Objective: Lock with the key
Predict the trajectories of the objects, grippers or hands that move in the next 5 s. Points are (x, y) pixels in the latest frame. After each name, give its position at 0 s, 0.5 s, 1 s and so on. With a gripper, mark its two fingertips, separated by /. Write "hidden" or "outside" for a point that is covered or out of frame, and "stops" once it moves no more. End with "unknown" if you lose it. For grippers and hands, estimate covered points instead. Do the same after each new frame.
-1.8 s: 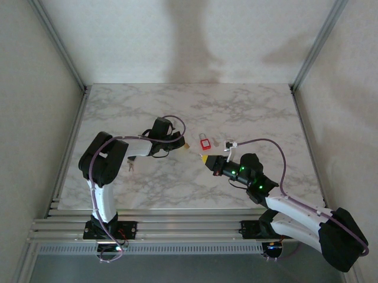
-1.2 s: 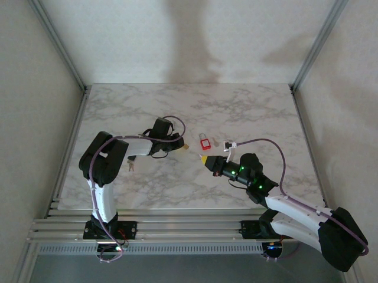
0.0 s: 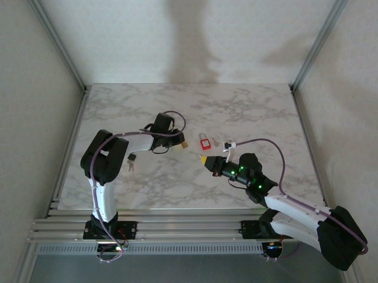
small silver keys: (200, 156) (199, 158) (195, 154) (188, 150) (187, 151) (188, 147) hidden hidden hidden hidden hidden
robot's left gripper: (180, 139)/(183, 138) (170, 130)/(180, 127) (147, 137)/(164, 132) (129, 145)/(147, 138) (124, 145)/(142, 136) stops
robot's right gripper: (202, 158)/(202, 158) (202, 159)/(202, 159) (197, 151)/(197, 151) (188, 145)/(188, 145) (189, 144)/(189, 144) (190, 142)/(190, 142) (189, 141)/(189, 141) (189, 141)/(189, 141) (188, 139)/(189, 140) (187, 140)/(190, 141) (185, 134)/(193, 138)

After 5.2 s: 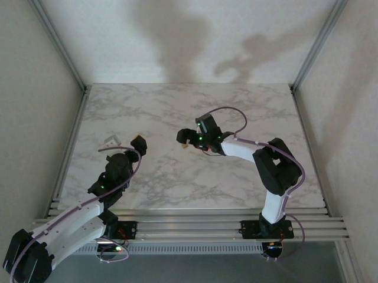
robot's left gripper: (120, 145)/(137, 136) (115, 148)/(131, 137) (106, 152)/(121, 139) (117, 157)/(134, 144) (125, 141)/(146, 134) (123, 152)/(144, 149) (127, 159)/(145, 158) (127, 160)/(144, 157) (124, 158)/(140, 154) (122, 154)/(138, 151) (125, 154)/(140, 151)
robot's right gripper: (179, 138)/(194, 143) (165, 146)/(184, 149) (158, 148)/(177, 153) (175, 141)/(195, 145) (202, 141)/(220, 145) (208, 148)/(226, 150) stops

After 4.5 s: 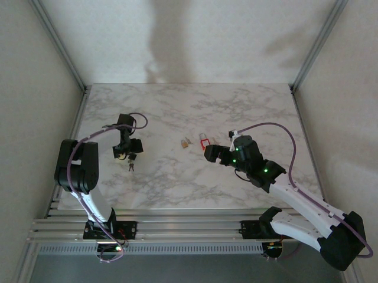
black padlock with keys: (132, 160) (132, 160) (133, 161) (134, 161) (134, 161) (134, 162) (133, 162) (134, 162) (134, 162) (136, 162) (144, 163)
robot's left gripper: (122, 154)/(138, 151) (125, 154)/(140, 151) (128, 154)/(141, 152) (132, 156)/(143, 154) (132, 157)/(143, 155) (131, 157)/(142, 155) (131, 157)/(138, 155) (132, 157)/(138, 156) (133, 157)/(138, 156) (136, 158)/(141, 157) (144, 162)/(149, 162)

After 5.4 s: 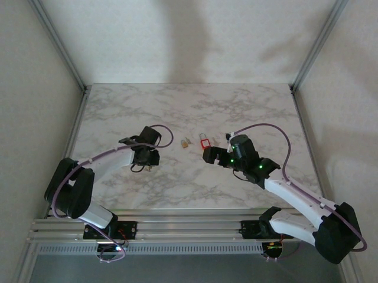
black padlock with keys: (149, 163) (159, 166) hidden hidden hidden hidden hidden hidden hidden hidden hidden
robot's left gripper: (150, 160)/(155, 160) (160, 163)/(165, 164) (172, 167)/(176, 169) (183, 170)/(187, 173) (189, 170)/(193, 173) (192, 170)/(196, 174) stops
robot's right gripper: (205, 153)/(223, 156) (202, 155)/(215, 160) (198, 157)/(208, 163) (193, 158)/(200, 163) (191, 158)/(195, 163) (190, 159)/(192, 162) (188, 163)/(189, 165) stops

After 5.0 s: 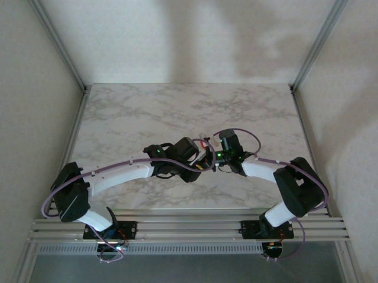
robot's left gripper: (190, 168)/(197, 173) (186, 163)/(198, 173) (174, 151)/(193, 163) (171, 169)/(181, 169) (187, 180)/(190, 175) (193, 178)/(195, 171) (201, 177)/(202, 168) (201, 173)/(201, 163) (201, 172)/(202, 162) (200, 170)/(201, 162) (197, 168)/(197, 161)
robot's right gripper: (189, 163)/(189, 163) (189, 163)/(190, 164) (191, 162)/(191, 162) (196, 155)/(196, 156) (201, 153)/(201, 153) (203, 152)/(203, 152) (203, 152)/(203, 152) (202, 154)/(202, 154) (199, 157)/(199, 157) (197, 159)/(197, 159) (196, 159)/(196, 159)

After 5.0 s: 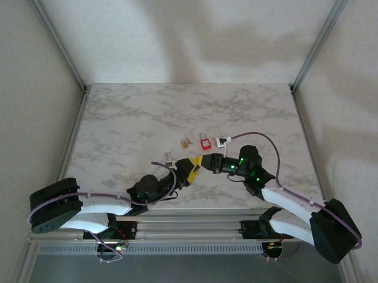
black padlock with keys: (197, 167) (195, 166) (193, 165) (191, 163) (186, 162) (183, 163) (179, 164) (178, 165) (177, 164) (174, 163) (174, 163)
robot's left gripper: (197, 168)/(197, 161) (195, 167)/(196, 163) (194, 167)/(195, 165) (191, 166)/(191, 165) (185, 164)/(185, 163) (183, 165)/(183, 164) (175, 166)/(175, 165) (176, 168)/(177, 167) (175, 167)/(176, 167) (173, 167)/(174, 166) (173, 166)/(173, 165)
robot's right gripper: (196, 159)/(196, 159) (196, 158)/(196, 158) (195, 158)/(196, 158) (193, 158)/(193, 158) (193, 158)/(194, 158) (193, 158)/(194, 158) (192, 159)/(194, 159) (187, 161)/(189, 161) (184, 161)/(186, 162) (182, 162)/(185, 164) (180, 164)/(183, 165)

